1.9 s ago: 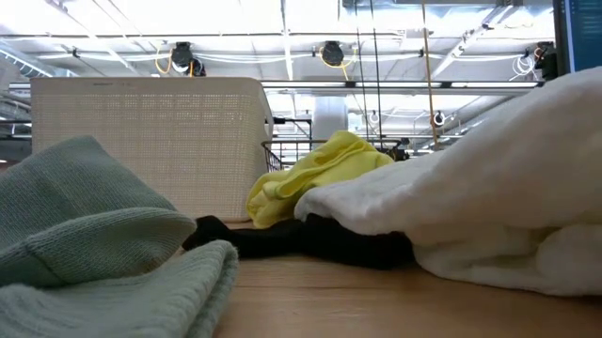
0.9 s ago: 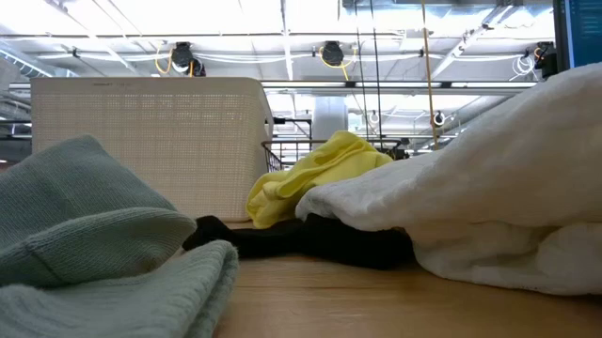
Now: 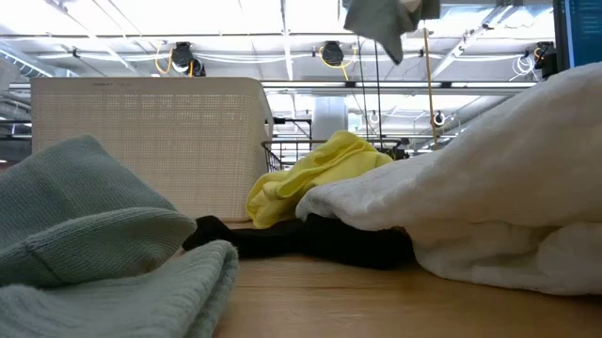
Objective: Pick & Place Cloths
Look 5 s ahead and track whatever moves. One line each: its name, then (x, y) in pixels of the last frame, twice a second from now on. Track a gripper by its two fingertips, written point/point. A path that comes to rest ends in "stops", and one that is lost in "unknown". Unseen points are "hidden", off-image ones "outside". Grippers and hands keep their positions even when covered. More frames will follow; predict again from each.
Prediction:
gray sock: (386, 11) (350, 51) (333, 101) (324, 140) hidden hidden hidden hidden hidden hidden hidden
robot's right gripper: outside outside (335, 57)/(335, 57) (325, 87)/(325, 87) (330, 148)/(330, 148) (331, 158)/(333, 158) (338, 146)/(345, 151) (344, 59)/(345, 69) outside outside outside

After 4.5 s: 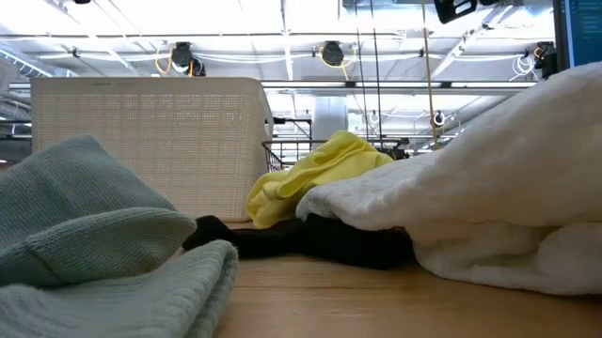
pale green knit sock: (96, 252) (96, 252) (96, 252) (96, 252) (96, 252) (96, 252) (96, 252) (96, 252) (96, 252) (96, 246) (95, 220)
robot's left gripper: outside outside outside outside outside outside outside (115, 60)/(120, 1) (81, 104)/(49, 60) (79, 197)/(35, 189) (37, 261)/(1, 268)

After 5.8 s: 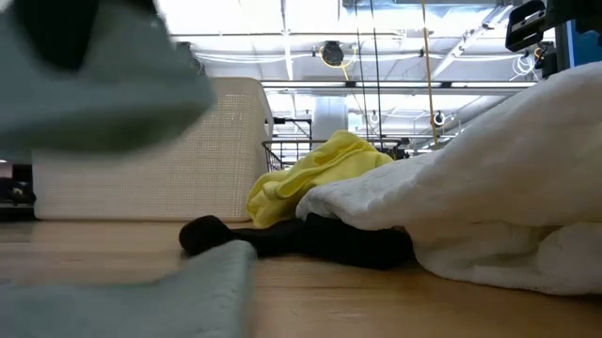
robot's left gripper: (69, 68)/(68, 67) outside outside outside outside outside outside outside outside outside outside

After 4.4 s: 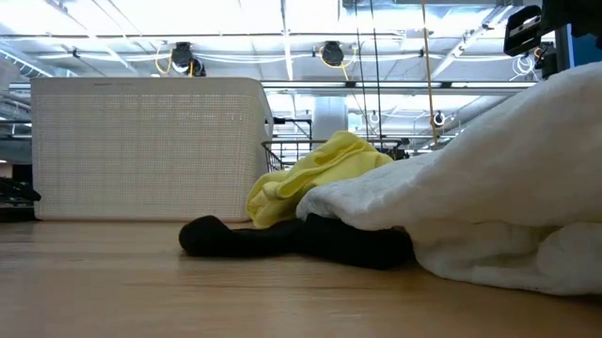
black sock: (301, 240) (301, 240) (301, 240) (301, 240) (301, 240) (301, 240) (301, 240) (301, 240) (301, 240) (303, 236) (243, 180)
robot's left gripper: outside outside outside outside (242, 17)/outside (237, 140)/(251, 119) (246, 154)/(264, 137) (242, 219)/(265, 215) (227, 265)/(247, 275) (223, 237)/(224, 237) outside

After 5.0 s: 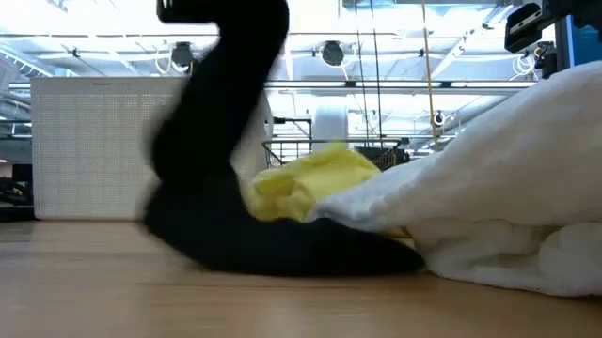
black sock: (243, 180) (263, 75) (297, 23) hidden (128, 5) hidden hidden hidden hidden hidden hidden

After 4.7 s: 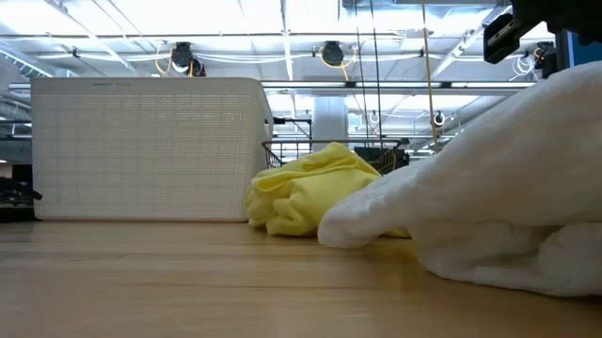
robot's left gripper: outside outside outside outside outside outside outside outside (320, 37)/(342, 11) (325, 47)/(345, 18) (320, 68)/(339, 39)
robot's right gripper: outside outside outside outside outside outside outside outside (480, 36)/(480, 36) (487, 99)/(487, 100) (475, 132)/(474, 142)

